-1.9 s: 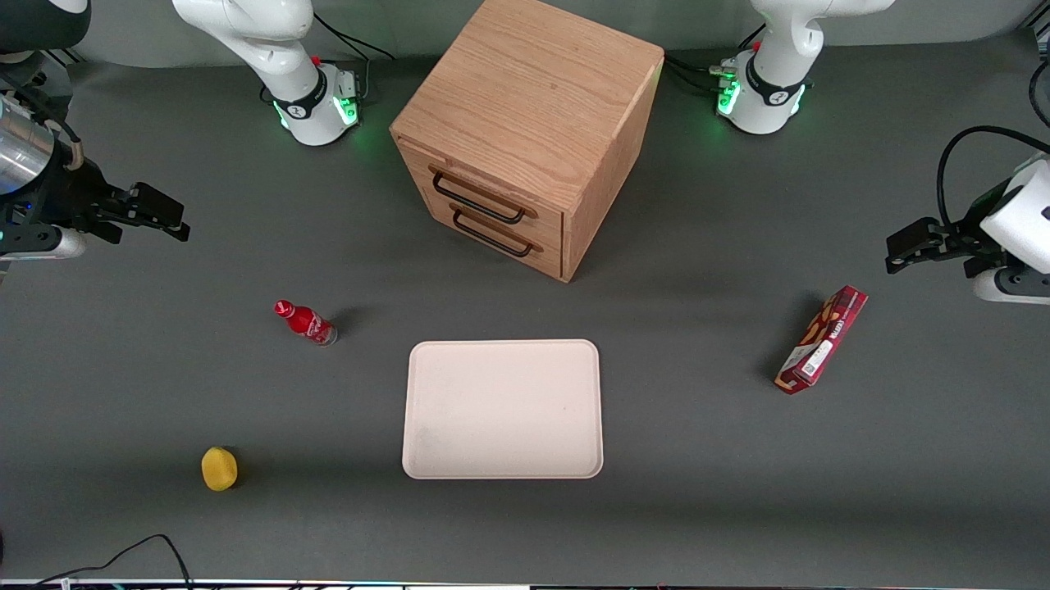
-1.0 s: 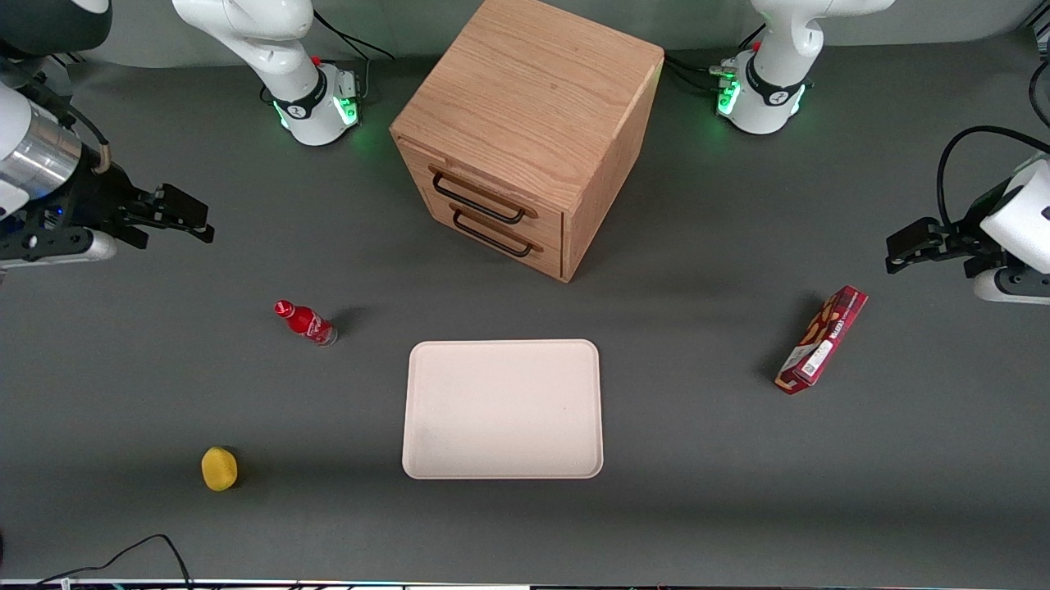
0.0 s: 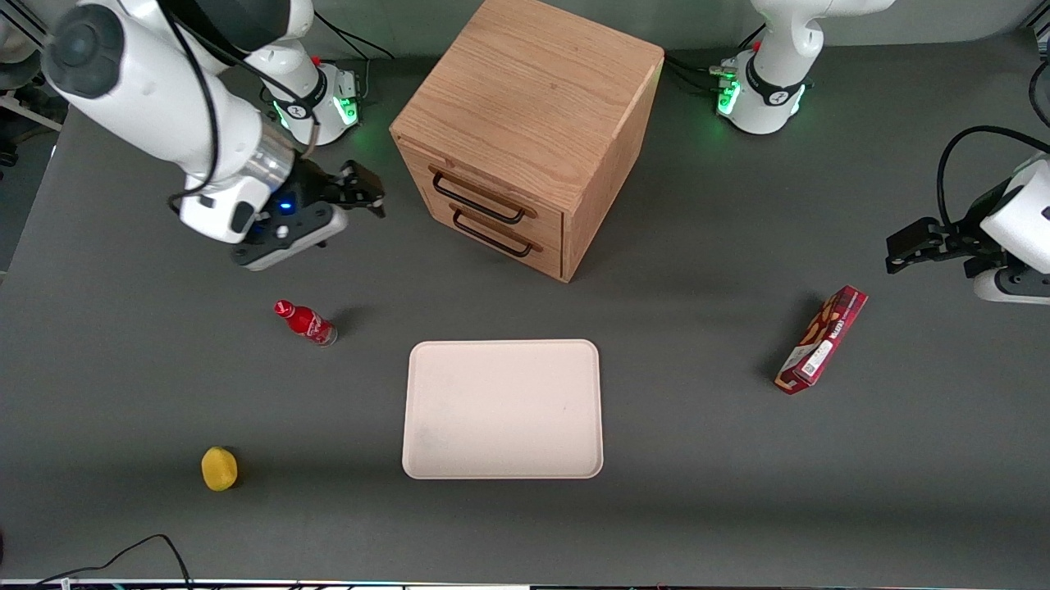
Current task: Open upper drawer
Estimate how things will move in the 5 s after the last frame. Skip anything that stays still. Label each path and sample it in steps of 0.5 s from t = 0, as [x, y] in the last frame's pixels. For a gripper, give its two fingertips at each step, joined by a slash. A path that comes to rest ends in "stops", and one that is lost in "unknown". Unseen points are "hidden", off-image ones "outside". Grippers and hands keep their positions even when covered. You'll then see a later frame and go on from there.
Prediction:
gripper: [324, 241]/[378, 214] [385, 254]/[430, 220] [426, 252]/[465, 216] [441, 243]/[475, 202] [444, 243]/[473, 199] [448, 245]/[477, 201] [451, 247]/[478, 204] [454, 243]/[481, 200] [456, 242]/[483, 199] [460, 245]/[486, 203] [463, 249]/[489, 207]

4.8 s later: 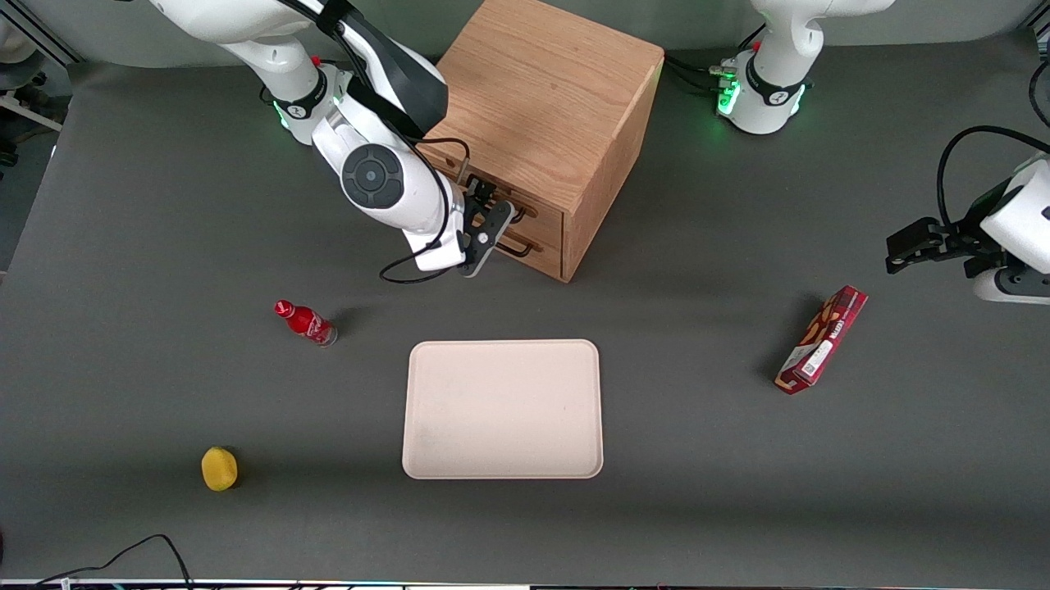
wooden upper drawer with black handle: [515, 138] [511, 144] [508, 149] [504, 155] [496, 169] [489, 180] [482, 193] [475, 206] [468, 217] [462, 227] [455, 238]
gripper: [462, 248]/[488, 206] [463, 250]/[490, 209] [458, 259]/[485, 217] [450, 274]/[478, 232] [440, 289]/[468, 247] [428, 300]/[456, 258] [421, 313]/[450, 271] [414, 328]/[443, 286] [400, 343]/[429, 301] [384, 351]/[414, 309] [379, 359]/[409, 316]

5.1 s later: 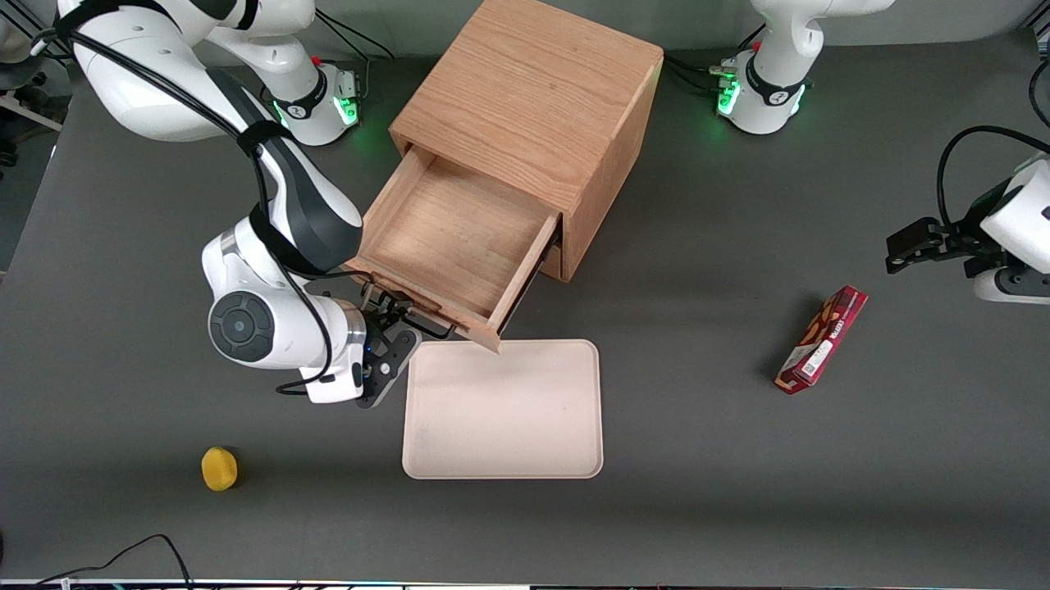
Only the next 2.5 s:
gripper: [378, 359]/[408, 317] [366, 359]/[397, 317] [362, 343]/[393, 298] [296, 324]/[338, 275] [171, 291]/[232, 260] [114, 235]/[180, 222]

